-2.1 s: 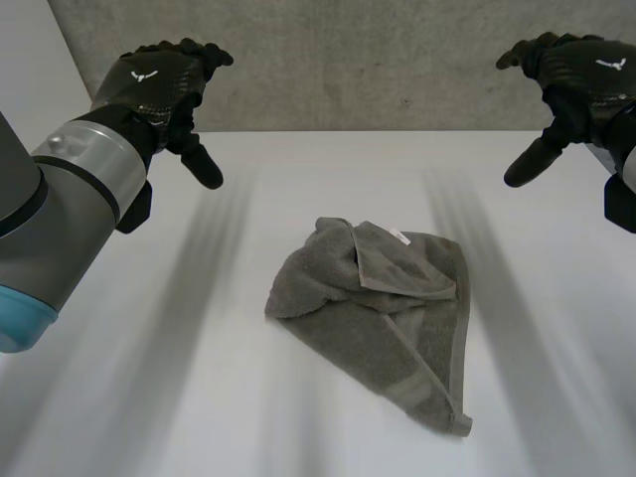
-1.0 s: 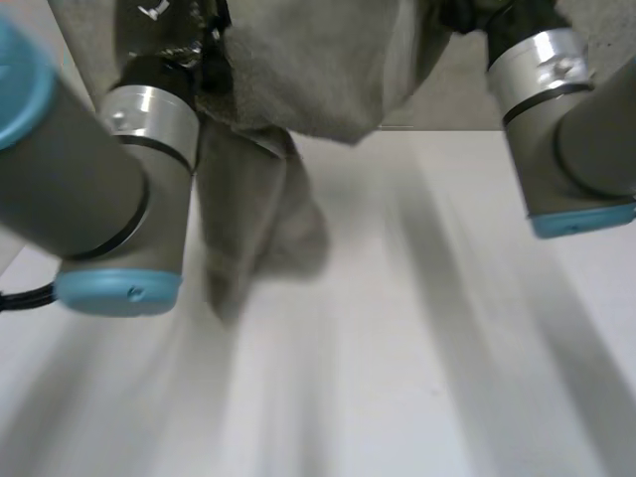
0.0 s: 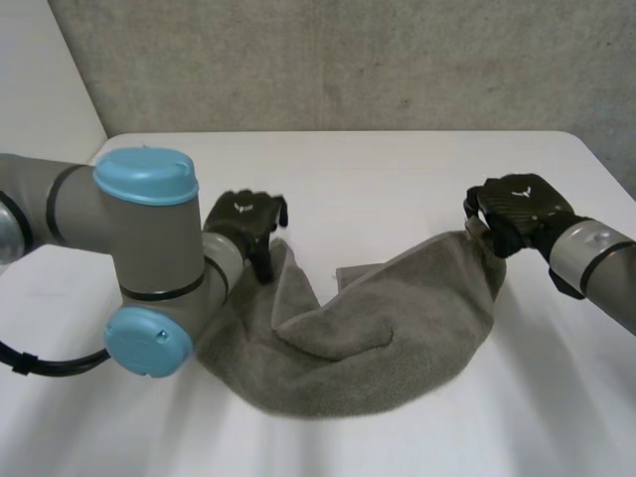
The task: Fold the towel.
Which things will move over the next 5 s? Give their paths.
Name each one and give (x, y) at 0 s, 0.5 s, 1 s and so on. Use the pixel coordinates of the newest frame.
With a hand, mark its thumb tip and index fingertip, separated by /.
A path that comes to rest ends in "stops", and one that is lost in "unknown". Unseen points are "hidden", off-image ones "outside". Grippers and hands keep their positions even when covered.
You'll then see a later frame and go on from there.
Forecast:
grey towel: (353, 326) (348, 330) (365, 330) (363, 323) (343, 22) (346, 217) (352, 227) (359, 238) (359, 240) (355, 235) (359, 234)
left black-gloved robot hand: (265, 278)/(284, 221) (235, 306)/(263, 245) (295, 333)/(330, 278) (300, 290)/(318, 264) outside (245, 263)/(257, 238) (251, 261)/(263, 236) (256, 259)/(269, 234) (254, 253)/(266, 228) (246, 245)/(258, 218) (240, 251)/(249, 224)
right black-gloved robot hand: (498, 250)/(470, 218) (506, 274)/(479, 242) (559, 265)/(539, 234) (558, 236)/(537, 207) outside (491, 221)/(470, 197) (475, 271)/(451, 229) (459, 321)/(433, 261) (460, 327)/(438, 272) (472, 304)/(459, 269) (505, 285)/(492, 258)

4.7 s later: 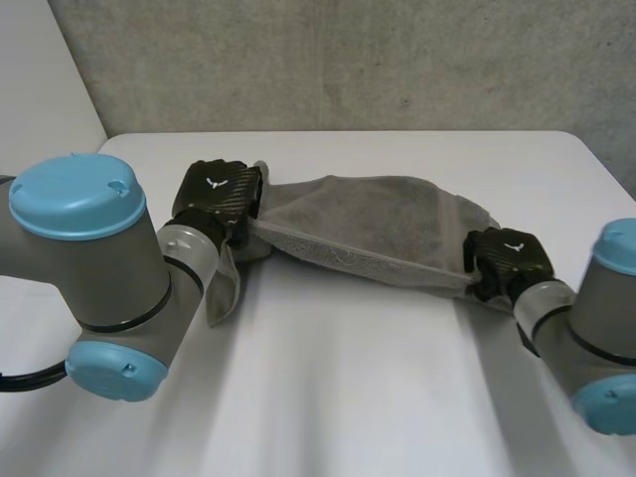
grey towel: (353, 234) (362, 234) (372, 234) (375, 213) (380, 190) (345, 170) (311, 118) (326, 229) (333, 230) (350, 246) (367, 244)
left black-gloved robot hand: (242, 241)/(254, 214) (239, 257)/(246, 230) (235, 272)/(237, 247) (196, 240)/(205, 209) (157, 147)/(168, 107) (182, 162)/(196, 129) outside (184, 275)/(197, 250) (168, 278)/(181, 252) (135, 294)/(155, 265) (173, 237)/(183, 211)
right black-gloved robot hand: (477, 295)/(468, 268) (523, 278)/(508, 251) (570, 262)/(548, 234) (594, 208)/(576, 178) (611, 121)/(595, 82) (553, 151)/(526, 114) outside (490, 264)/(471, 241) (516, 268)/(497, 244) (574, 284)/(543, 258) (547, 225)/(526, 196)

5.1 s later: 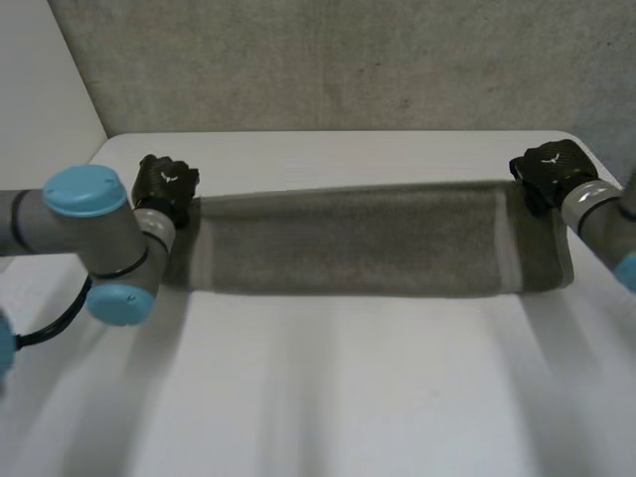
grey towel: (370, 241) (368, 247) (366, 247) (363, 250) (359, 254) (355, 259) (352, 261) stops
left black-gloved robot hand: (185, 221)/(192, 197) (218, 223)/(235, 163) (203, 248)/(214, 168) (198, 261)/(207, 173) (199, 266)/(210, 177) (201, 271)/(213, 182) (213, 274)/(227, 184) (231, 275)/(248, 184) (249, 276)/(269, 184) (247, 270)/(266, 175) (225, 231)/(235, 126)
right black-gloved robot hand: (535, 209)/(518, 179) (532, 233)/(514, 165) (539, 277)/(521, 226) (488, 293)/(470, 250) (400, 288)/(380, 250) (311, 284)/(290, 250) (314, 286)/(293, 253) (379, 293)/(358, 258) (444, 300)/(422, 263) (432, 286)/(413, 256) (323, 250)/(291, 205)

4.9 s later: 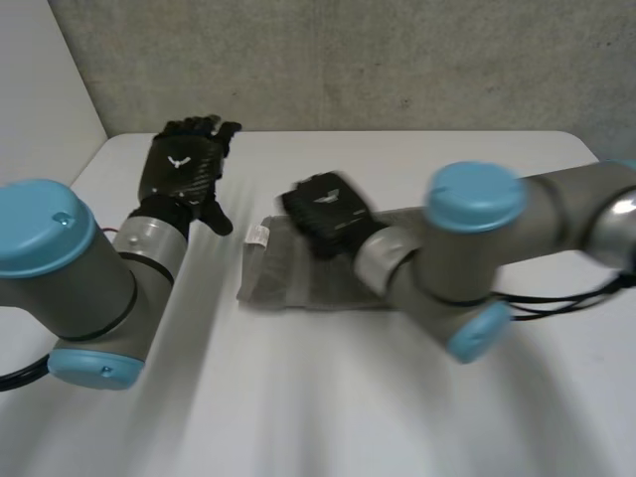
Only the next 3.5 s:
grey towel: (350, 261) (350, 261) (350, 261) (350, 261) (373, 268) (374, 275) (356, 280) (357, 281)
left black-gloved robot hand: (227, 231)/(237, 126) (221, 231)/(226, 127) (223, 237)/(229, 135) (226, 243)/(233, 142) (226, 243)/(233, 142) (228, 242)/(235, 140) (244, 236)/(254, 131) (265, 230)/(279, 121)
right black-gloved robot hand: (318, 251)/(288, 209) (341, 245)/(303, 189) (399, 270)/(371, 227) (458, 295)/(438, 264) (487, 305)/(466, 274) (429, 312)/(407, 279) (350, 295)/(320, 239) (400, 266)/(361, 178)

